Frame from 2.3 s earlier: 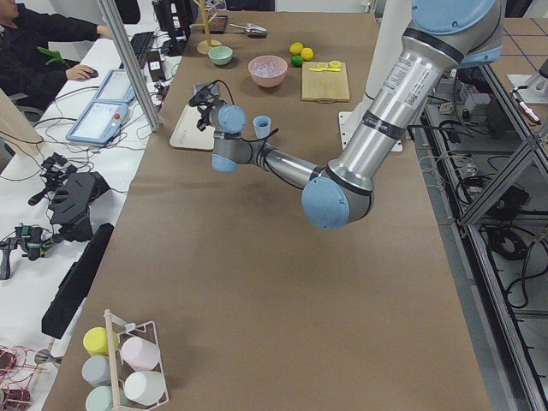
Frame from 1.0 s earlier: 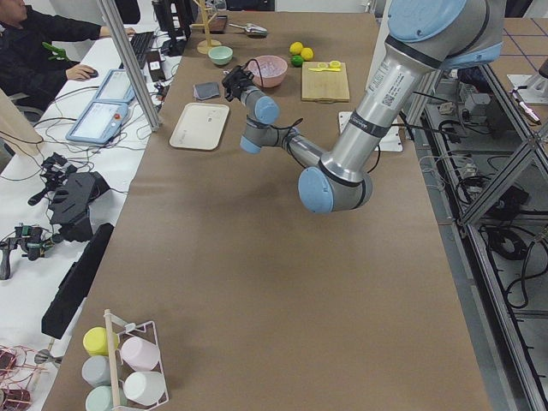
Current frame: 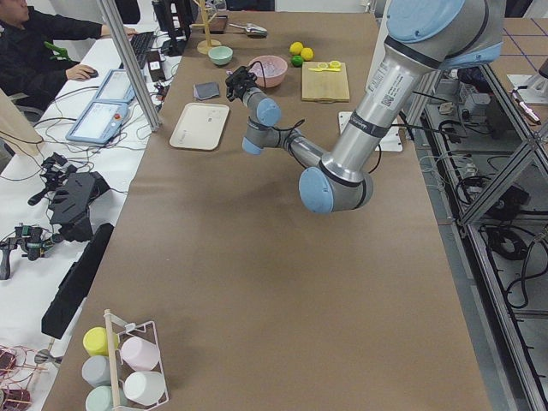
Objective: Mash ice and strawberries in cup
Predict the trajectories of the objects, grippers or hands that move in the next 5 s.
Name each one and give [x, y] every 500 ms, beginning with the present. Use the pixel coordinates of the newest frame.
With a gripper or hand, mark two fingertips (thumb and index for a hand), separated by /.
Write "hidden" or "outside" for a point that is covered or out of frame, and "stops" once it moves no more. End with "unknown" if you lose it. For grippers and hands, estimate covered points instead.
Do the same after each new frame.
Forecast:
steel muddler with black tip: [239, 92] [238, 91] [238, 91] [242, 94] [246, 96] [249, 99] [252, 101] [255, 103] stops
human hand on the left: [89, 69]/[97, 73] [89, 69]/[97, 73] [89, 69]/[97, 73] [89, 69]/[97, 73] [89, 69]/[97, 73] [79, 66]/[87, 70] [68, 64]/[77, 68] [58, 61]/[66, 65] [54, 59]/[63, 64] [50, 57]/[59, 62] [48, 57]/[57, 62]
human hand on the right: [127, 34]/[137, 33] [127, 34]/[137, 32] [126, 34]/[136, 32] [118, 35]/[127, 34] [111, 37]/[119, 36] outside outside outside outside outside outside
robot's left gripper: [230, 82]/[235, 77] [229, 83]/[235, 78] [227, 81]/[233, 76] [230, 80]/[235, 76] [235, 84]/[241, 81] [244, 83]/[249, 80] [246, 87]/[251, 84] [247, 89]/[252, 86] [249, 94]/[254, 91] [248, 92]/[253, 90] [244, 86]/[250, 84]

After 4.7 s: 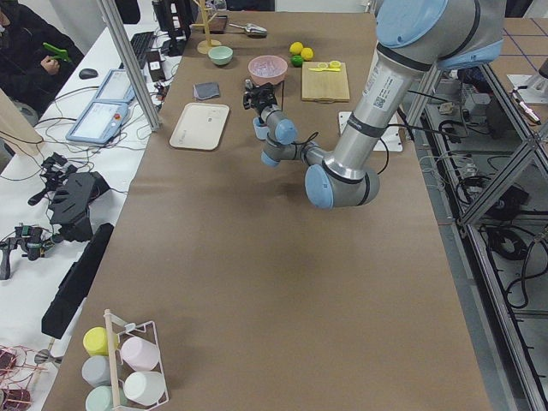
steel muddler with black tip: [254, 103] [255, 106] [256, 109] [248, 106] [240, 103] [232, 112] [222, 131] hidden hidden [242, 275] [237, 279]
reacher stick with green handle: [57, 56] [56, 55] [54, 54] [47, 47] [39, 39] [38, 35] [42, 32] [47, 31] [53, 31] [72, 44] [70, 57]
human hand on the left: [49, 57]/[57, 62] [47, 57]/[56, 62] [45, 55]/[54, 61] [30, 40]/[38, 46] [14, 24]/[22, 31] [6, 20]/[12, 26] [3, 24]/[6, 29] [14, 42]/[19, 47] [32, 67]/[43, 73] [45, 71]/[52, 79] [48, 73]/[54, 82]
human hand on the right: outside outside outside outside [61, 61]/[62, 70] [61, 52]/[63, 60] [60, 37]/[64, 44] [58, 29]/[65, 32] [55, 26]/[66, 22] [67, 45]/[74, 47] [71, 53]/[78, 56]
robot's left gripper: [246, 89]/[251, 86] [245, 88]/[251, 85] [249, 95]/[254, 92] [247, 92]/[253, 90] [232, 89]/[238, 86] [219, 96]/[224, 92] [208, 118]/[213, 113] [216, 183]/[220, 177] [224, 243]/[227, 236] [221, 275]/[224, 268] [215, 284]/[217, 276]

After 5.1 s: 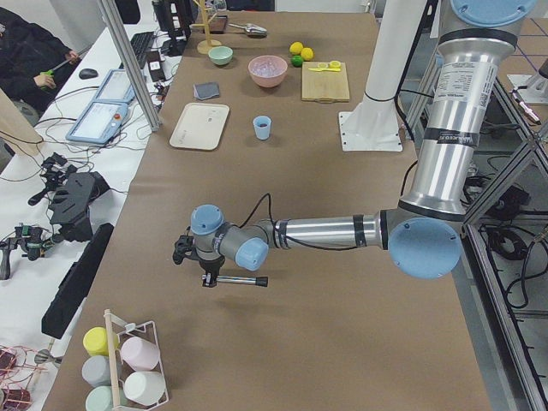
steel muddler with black tip: [235, 280] [236, 286] [238, 290] [240, 293] stops
reacher stick with green handle: [68, 60] [68, 60] [68, 63] [68, 67] [68, 70] [66, 72] stops
human hand on the right: [71, 54]/[79, 57] [71, 54]/[79, 57] [67, 39]/[73, 40] [62, 22]/[67, 20] [59, 10]/[63, 7] [68, 38]/[74, 36] [75, 60]/[82, 60] stops
robot's left gripper: [213, 285]/[215, 278] [214, 292]/[216, 285] [218, 301]/[222, 286] [211, 297]/[218, 273] [188, 284]/[193, 258] [168, 273]/[174, 245] [163, 271]/[169, 243] [169, 260]/[174, 230] [178, 275]/[184, 244] [183, 282]/[188, 251] [184, 284]/[188, 253]

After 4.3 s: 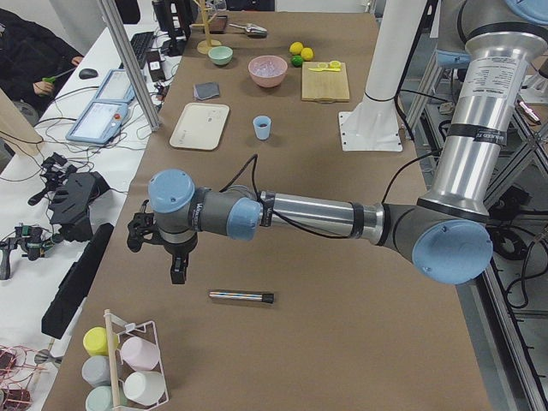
robot's left gripper: [182, 279]/[187, 248] [183, 284]/[188, 253] [184, 285]/[188, 254] [184, 288]/[189, 257] stops

